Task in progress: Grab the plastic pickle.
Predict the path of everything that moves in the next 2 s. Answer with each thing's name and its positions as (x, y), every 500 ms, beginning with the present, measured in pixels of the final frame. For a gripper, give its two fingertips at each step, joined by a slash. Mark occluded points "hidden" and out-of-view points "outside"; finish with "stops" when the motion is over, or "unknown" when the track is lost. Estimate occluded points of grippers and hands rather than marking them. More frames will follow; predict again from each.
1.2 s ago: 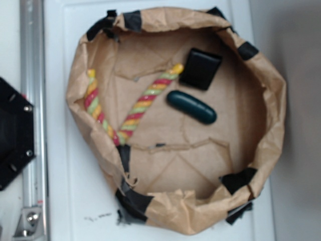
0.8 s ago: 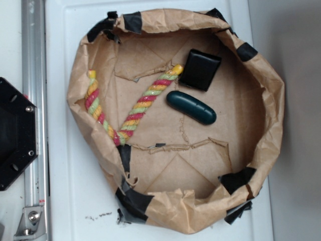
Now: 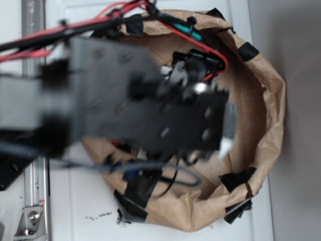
robot gripper: (145, 152)/(178, 74) (164, 132)/(191, 72) (179, 147)/(202, 86) (184, 142)/(200, 99) (176, 129)/(187, 103)

